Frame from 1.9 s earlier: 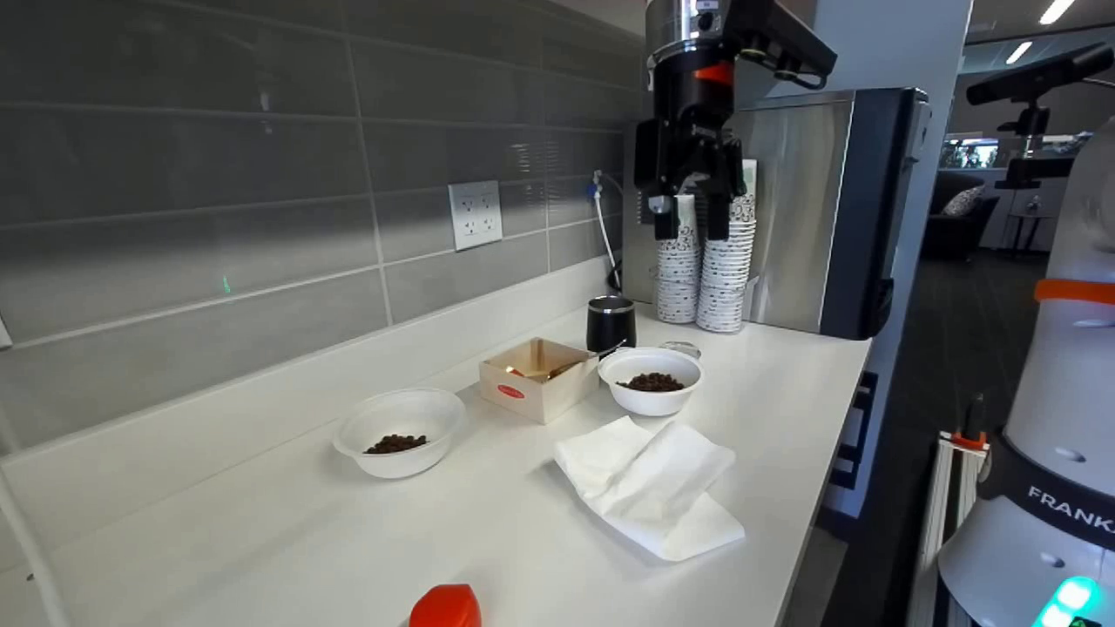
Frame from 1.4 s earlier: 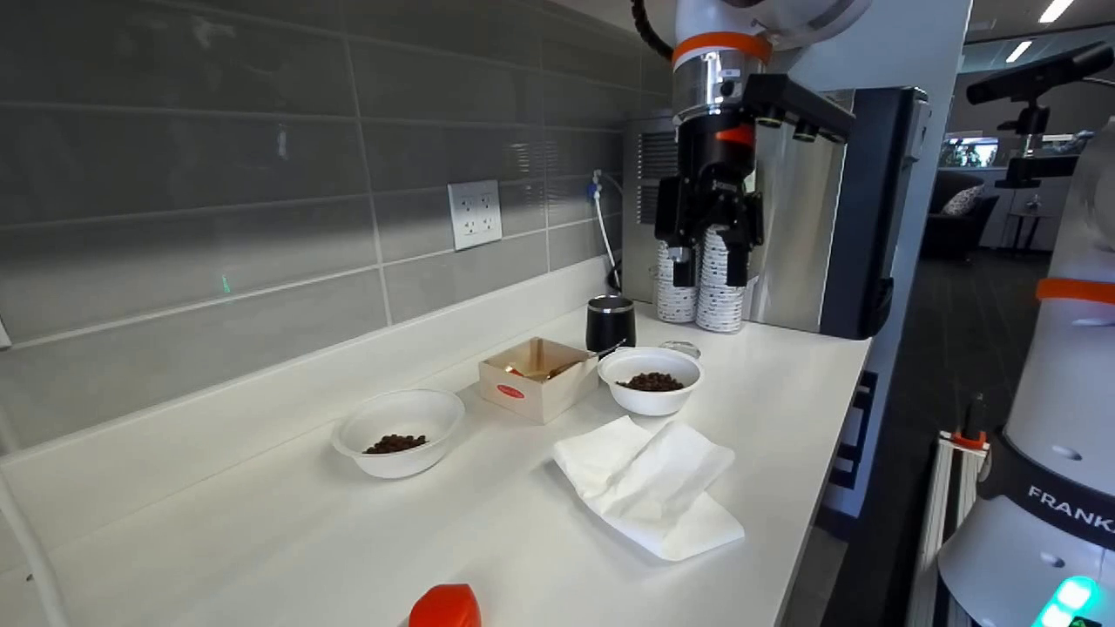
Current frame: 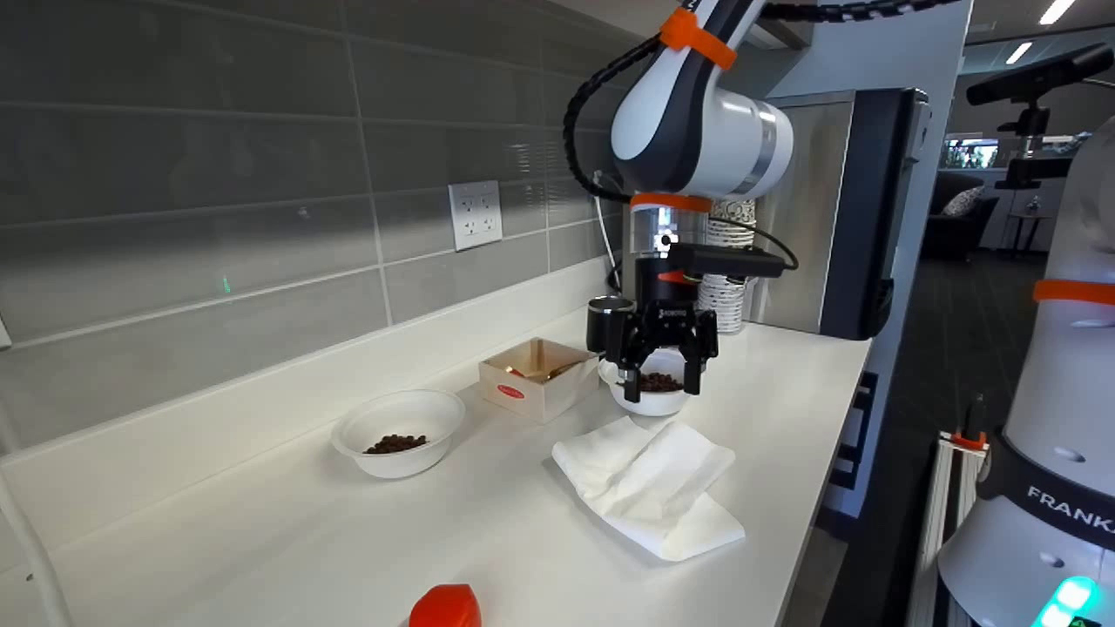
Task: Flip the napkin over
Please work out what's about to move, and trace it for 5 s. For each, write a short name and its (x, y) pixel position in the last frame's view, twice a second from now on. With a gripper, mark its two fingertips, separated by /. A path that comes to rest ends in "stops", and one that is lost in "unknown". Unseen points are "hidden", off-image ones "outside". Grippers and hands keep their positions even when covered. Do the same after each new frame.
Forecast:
white paper napkin: (648, 484) (648, 484) (640, 490) (696, 493) (761, 495) (805, 495) (758, 483) (688, 442) (585, 372) (563, 430) (578, 509)
gripper: (690, 392)/(636, 400) (690, 427)/(632, 436) (680, 454)/(638, 462) (650, 437)/(643, 439) (723, 419)/(721, 421) (781, 406)/(780, 408) (734, 385)/(732, 387) (692, 305)/(690, 306) (608, 252)/(606, 251) (576, 321)/(575, 320) (603, 434)/(602, 433)

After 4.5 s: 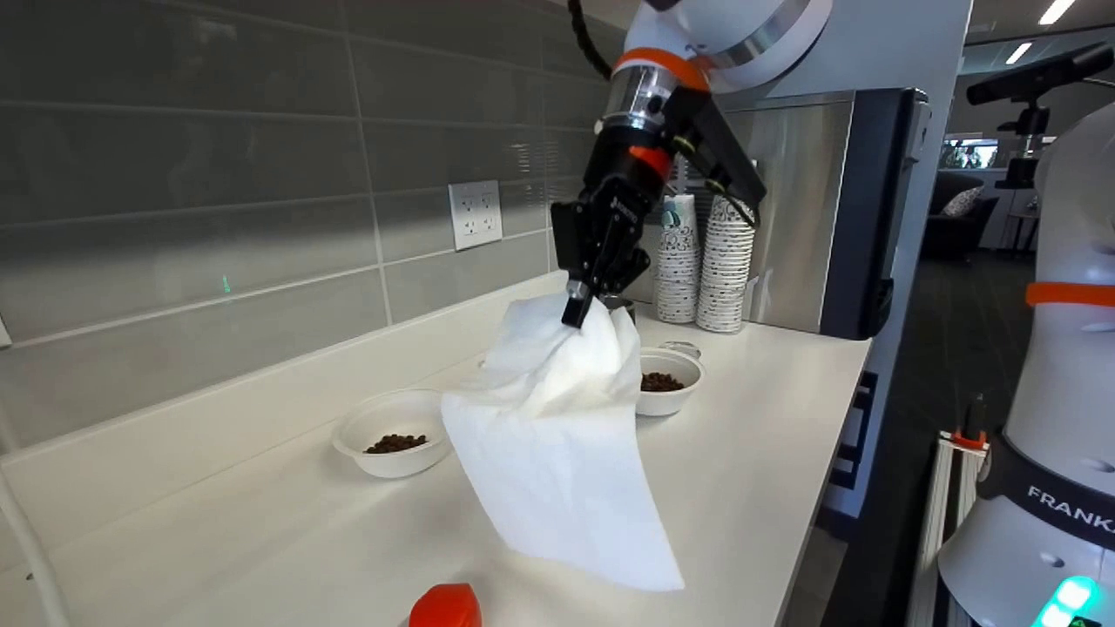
white paper napkin: (563, 435) (579, 514) (578, 517) (582, 516) (597, 529) stops
gripper: (577, 328)/(576, 328) (606, 437)/(604, 437) (624, 429)/(623, 429) (639, 451)/(638, 451) (640, 445)/(620, 458) (651, 408)/(612, 445) (637, 379)/(595, 423) (682, 381)/(641, 431) (668, 396)/(624, 442) (661, 457)/(621, 508) (680, 507)/(643, 564)

